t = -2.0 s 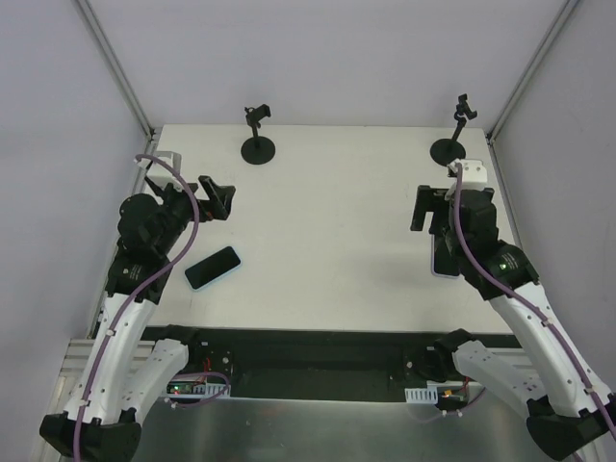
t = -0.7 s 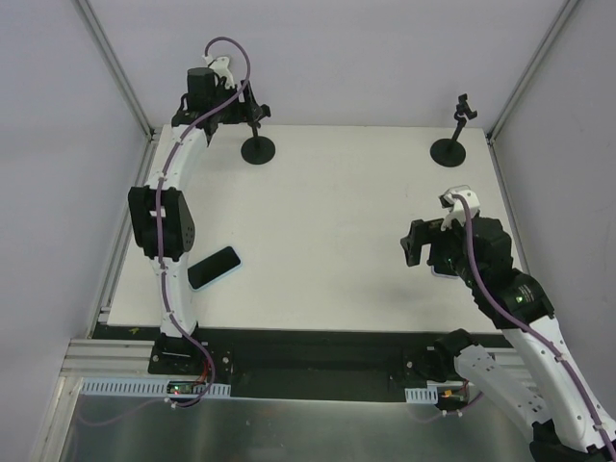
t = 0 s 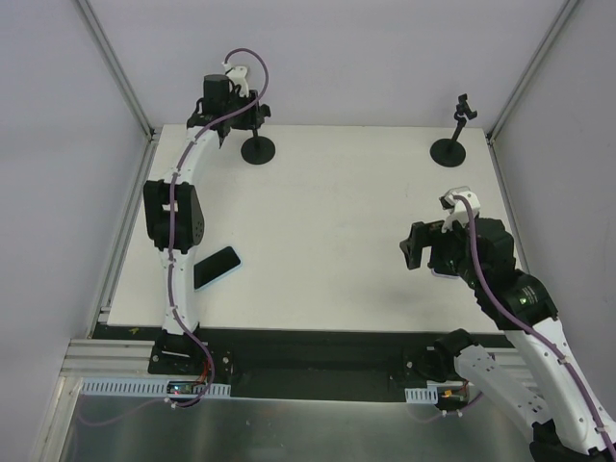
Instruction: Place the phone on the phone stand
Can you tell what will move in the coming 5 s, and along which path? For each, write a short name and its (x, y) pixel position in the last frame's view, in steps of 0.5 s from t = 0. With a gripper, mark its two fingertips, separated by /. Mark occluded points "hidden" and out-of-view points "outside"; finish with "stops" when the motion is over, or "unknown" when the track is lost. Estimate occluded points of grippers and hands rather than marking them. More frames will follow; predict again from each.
black phone stand: (258, 139) (259, 141) (289, 193) (302, 226) (307, 240) (307, 240) (302, 239) (302, 239) (297, 241) (295, 243) (301, 243)
robot's left gripper: (253, 116)/(264, 118) (262, 122)/(267, 122) (290, 168)/(295, 168) (308, 222)/(312, 225) (295, 227)/(308, 235) (283, 222)/(296, 229) (279, 222)/(287, 226) (281, 223)/(286, 226) (268, 213)/(288, 221) (266, 212)/(281, 216) (278, 220)/(290, 222)
robot's right gripper: (402, 243)/(437, 234) (395, 243)/(429, 235) (379, 239)/(411, 229) (362, 243)/(390, 232) (334, 243)/(359, 232) (316, 224)/(340, 218) (302, 231)/(325, 222) (297, 233)/(319, 224) (310, 222)/(314, 220) (318, 220)/(319, 220) (322, 221)/(323, 220)

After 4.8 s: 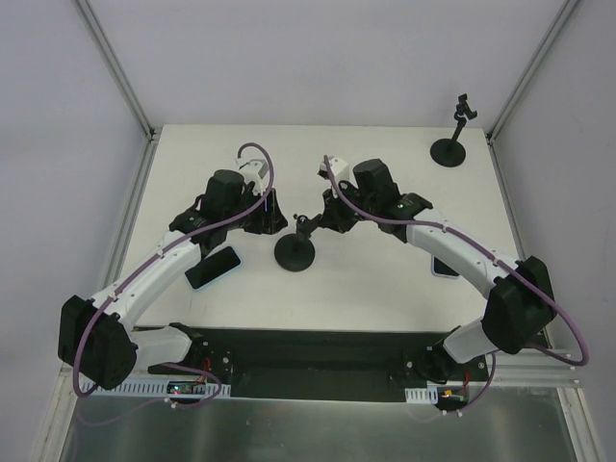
black phone stand: (295, 245) (312, 238) (322, 234) stops
phone in light blue case: (213, 269) (213, 269) (213, 269) (213, 269) (213, 269) (217, 272) (238, 277) stops
robot's left gripper: (275, 219)/(288, 221) (274, 218)/(289, 219) (239, 216)/(260, 213) (192, 243)/(219, 224) (179, 246)/(202, 222) (200, 267)/(219, 241) (223, 281)/(241, 256) (193, 248)/(215, 224) (153, 241)/(174, 210) (149, 245)/(169, 213) (142, 251)/(160, 217)
robot's right gripper: (321, 221)/(321, 221) (332, 215)/(333, 215) (339, 219)/(342, 218) (324, 221)/(358, 211) (322, 243)/(353, 228) (322, 248)/(352, 233) (304, 266)/(330, 258) (260, 281)/(290, 266) (222, 282)/(253, 266) (218, 285)/(247, 269) (221, 288)/(250, 272)

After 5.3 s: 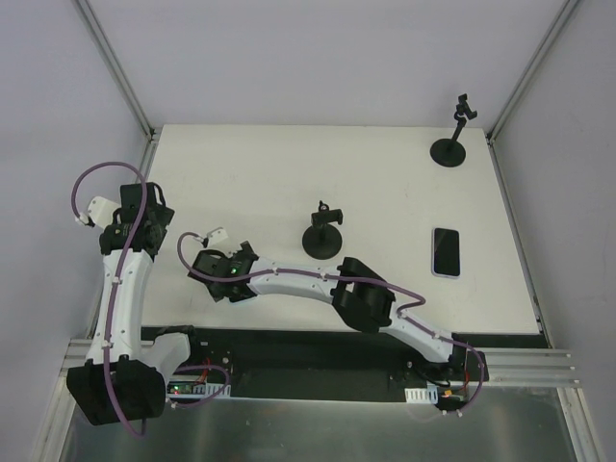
phone in light blue case: (239, 277) (242, 274) (244, 271) hidden hidden (282, 260) (282, 251) (285, 254) (290, 260) (312, 277) (323, 279)
robot's left gripper: (144, 253)/(161, 219) (149, 253)/(165, 219) (155, 248)/(174, 217) (186, 229)/(208, 206) (232, 225)/(247, 211) (263, 234)/(273, 227) (279, 235)/(283, 233) (284, 236)/(285, 236) (290, 242)/(291, 242) (322, 264)/(322, 265) (328, 265)/(328, 267)
robot's right gripper: (225, 285)/(254, 270) (231, 280)/(259, 268) (242, 275)/(257, 269) (268, 282)/(287, 272) (288, 277)/(309, 266) (278, 266)/(298, 253) (277, 261)/(298, 248) (276, 264)/(298, 248) (294, 274)/(314, 254) (311, 301)/(320, 282) (319, 300)/(319, 298)

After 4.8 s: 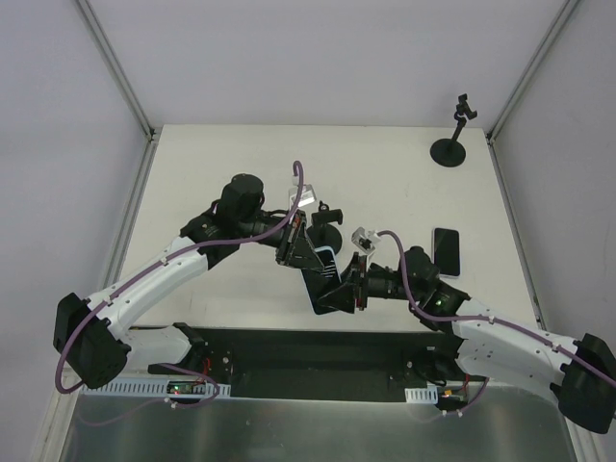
black phone stand: (322, 233) (322, 233) (322, 233) (322, 233) (322, 233) (322, 233) (322, 233) (321, 234) (311, 243) (305, 250) (304, 252)
phone in light blue case: (321, 280) (325, 279) (321, 281) (318, 283) (301, 264) (294, 229) (286, 246) (289, 247) (307, 257) (325, 250) (333, 234)
robot's left gripper: (326, 265)/(326, 266) (330, 259)/(331, 263) (327, 261)/(326, 267) (325, 263)/(325, 265) (305, 246)/(307, 247) (296, 208)/(298, 210) (290, 226)/(292, 228) (291, 228)/(293, 230) (306, 242)/(306, 244) (340, 245)/(340, 248) (342, 219)/(342, 221)
robot's right gripper: (317, 300)/(319, 293) (320, 295)/(321, 294) (315, 297)/(316, 295) (312, 299)/(315, 283) (339, 266)/(365, 256) (356, 248)/(387, 243) (336, 225)/(353, 218) (336, 215)/(340, 213) (327, 220)/(328, 220) (321, 224)/(322, 223) (323, 223)/(323, 223)

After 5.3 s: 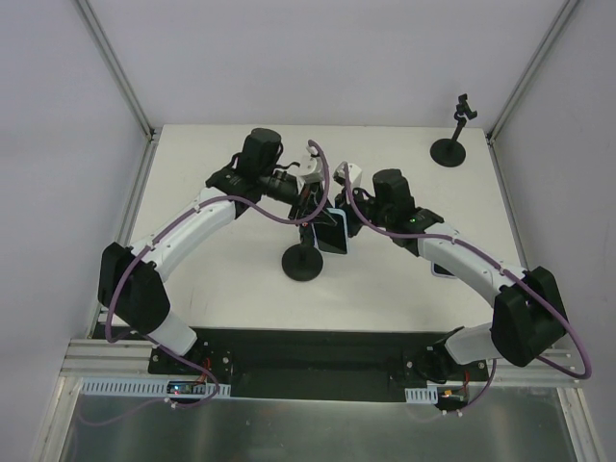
black phone stand: (304, 252) (303, 253) (302, 253) (302, 254) (308, 249) (292, 219) (286, 231) (286, 252) (291, 264) (298, 280) (300, 278)
phone in light blue case: (330, 231) (327, 234) (325, 237) (323, 241) (309, 241) (302, 202) (292, 222) (288, 249) (293, 255) (296, 267) (298, 265)
robot's left gripper: (339, 216)/(339, 218) (335, 215)/(335, 217) (330, 221)/(329, 224) (327, 225)/(328, 228) (306, 217)/(309, 219) (299, 185)/(301, 186) (295, 207)/(297, 209) (296, 233)/(298, 236) (306, 246)/(306, 248) stops
robot's right gripper: (322, 223)/(323, 223) (322, 224)/(323, 224) (321, 225)/(322, 225) (324, 229)/(325, 228) (327, 227)/(328, 227) (314, 235)/(314, 235) (328, 237)/(352, 221) (311, 262)/(323, 238) (314, 260)/(321, 237) (310, 275)/(313, 253) (303, 270)/(304, 263)

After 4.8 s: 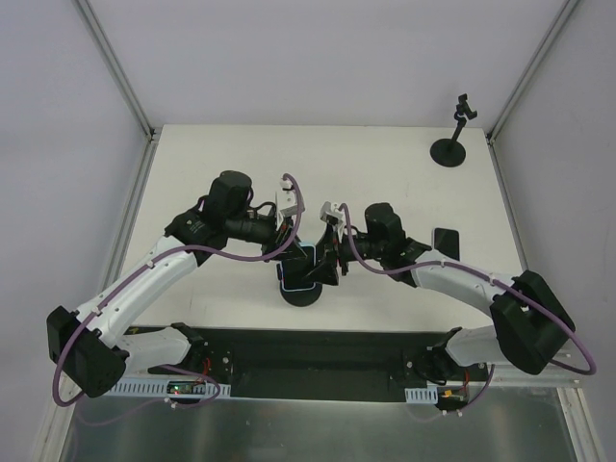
black phone stand: (300, 279) (299, 274) (293, 263) (252, 220) (187, 186) (161, 178) stops
phone in light blue case: (298, 267) (298, 262) (294, 251) (256, 203) (186, 162) (153, 152) stops
robot's left gripper: (309, 251)/(309, 254) (311, 246)/(312, 248) (307, 237)/(308, 239) (256, 177)/(258, 179) (171, 136)/(173, 136) (145, 134)/(147, 134) (132, 128)/(156, 128) (106, 140)/(140, 127) (248, 151)/(277, 154) (302, 213)/(328, 224) (310, 220)/(334, 231)
robot's right gripper: (303, 277)/(305, 259) (304, 268)/(305, 261) (318, 265)/(328, 239) (332, 246)/(348, 226) (333, 242)/(349, 225) (332, 243)/(346, 225) (331, 244)/(344, 226) (330, 244)/(343, 227) (342, 236)/(362, 223) (393, 217)/(423, 220) (445, 134)/(464, 156)

